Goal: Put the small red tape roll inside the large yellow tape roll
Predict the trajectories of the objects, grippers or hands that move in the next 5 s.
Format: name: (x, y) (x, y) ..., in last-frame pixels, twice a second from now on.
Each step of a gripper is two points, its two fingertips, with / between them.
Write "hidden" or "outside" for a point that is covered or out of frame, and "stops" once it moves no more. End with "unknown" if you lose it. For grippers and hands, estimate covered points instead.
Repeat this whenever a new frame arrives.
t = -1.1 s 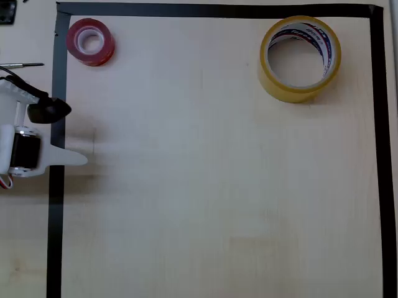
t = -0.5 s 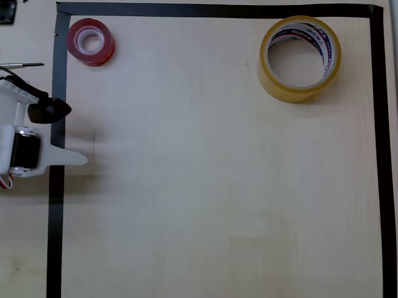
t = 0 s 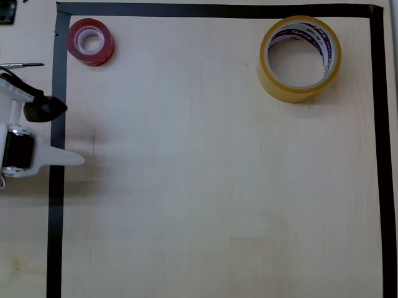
small red tape roll: (91, 42) (91, 42) (91, 42) (91, 42) (91, 42) (91, 42) (91, 42) (90, 43) (92, 44) (113, 44) (133, 44)
gripper: (83, 159)/(83, 159) (83, 137)/(83, 137) (82, 74)/(82, 74) (83, 47)/(83, 47) (80, 50)/(90, 36) (66, 56)/(77, 41) (70, 54)/(82, 38) (68, 64)/(81, 51) (70, 65)/(76, 59) (71, 63)/(77, 58) (120, 60)/(126, 55)

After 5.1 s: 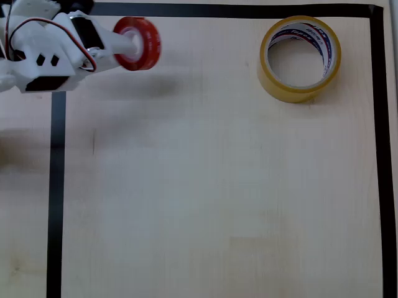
small red tape roll: (137, 43) (189, 45) (211, 39) (243, 22) (275, 16) (295, 26) (303, 40) (298, 49) (289, 58) (288, 57) (286, 56)
gripper: (130, 57)/(136, 52) (187, 58)/(191, 53) (208, 52)/(213, 47) (240, 36)/(245, 31) (271, 31)/(276, 25) (292, 28)/(298, 23) (295, 58)/(301, 54) (296, 58)/(304, 53) (294, 56)/(303, 49) (219, 64)/(219, 64) (141, 111)/(141, 111)

